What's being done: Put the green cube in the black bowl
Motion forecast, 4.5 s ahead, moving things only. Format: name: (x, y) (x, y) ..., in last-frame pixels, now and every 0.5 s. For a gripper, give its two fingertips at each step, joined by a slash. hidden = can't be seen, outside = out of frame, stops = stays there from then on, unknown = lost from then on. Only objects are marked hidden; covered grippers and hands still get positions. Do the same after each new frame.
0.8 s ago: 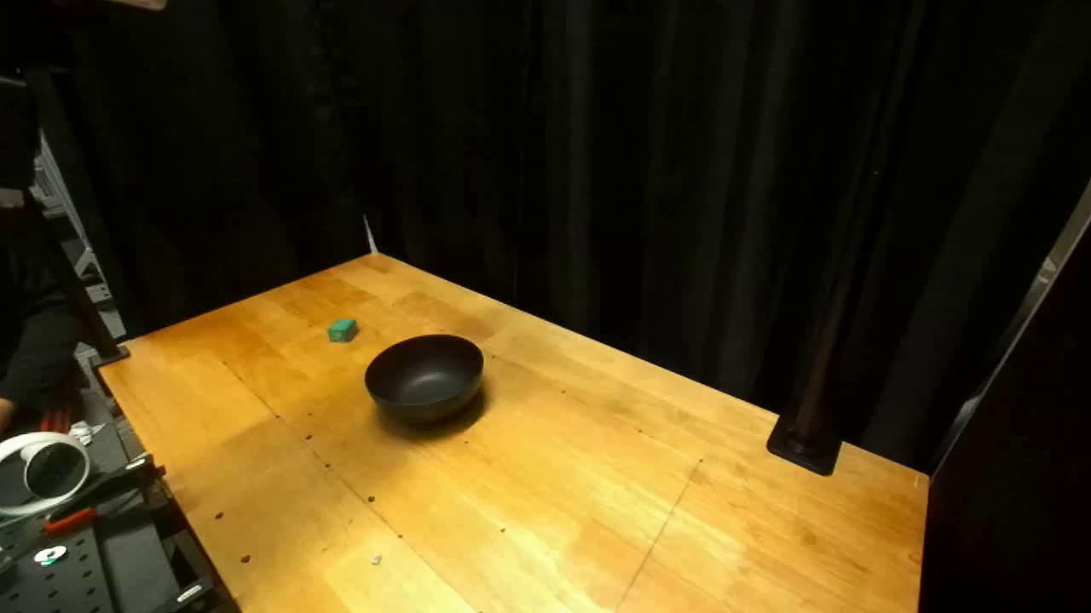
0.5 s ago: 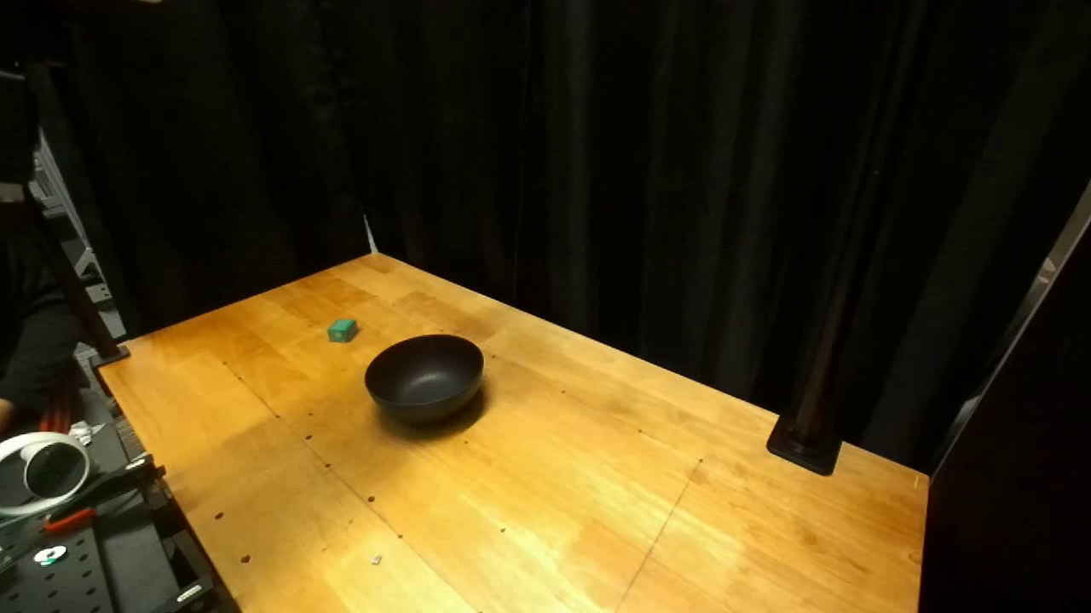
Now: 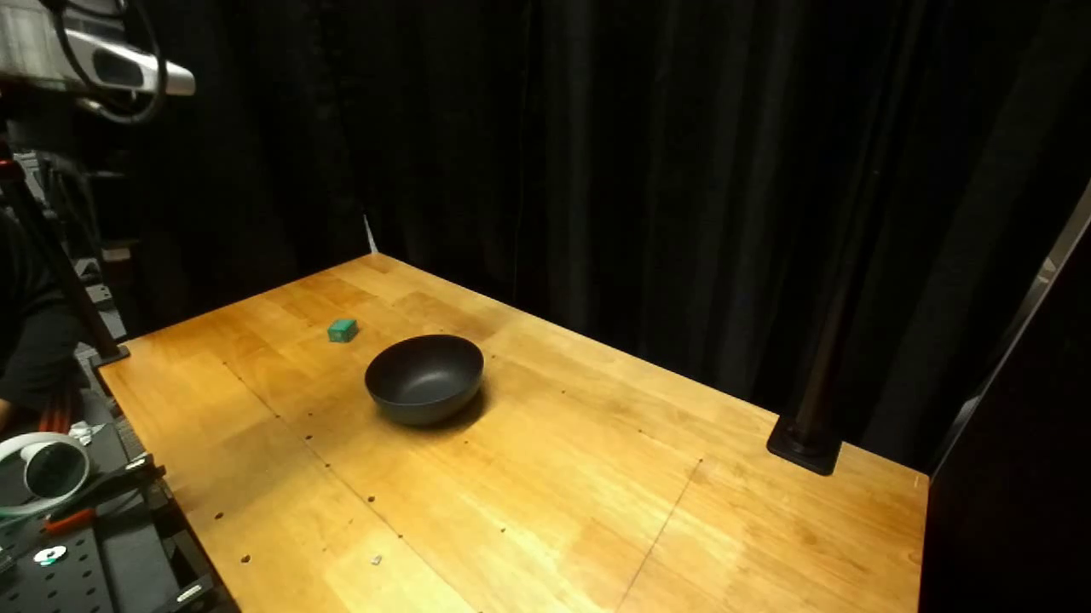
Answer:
green cube: (343, 330) (343, 330) (343, 330) (343, 330) (342, 330) (341, 330) (347, 324) (363, 307) (400, 337) (445, 392)
robot gripper: (136, 286)/(123, 257) (193, 314)/(189, 288) (255, 335)/(257, 312) (318, 337)/(319, 319) (332, 336)/(330, 321) (346, 334)/(341, 322) (361, 328)/(354, 317) (378, 312)/(368, 302) (395, 305)/(384, 295) (411, 306)/(397, 296)

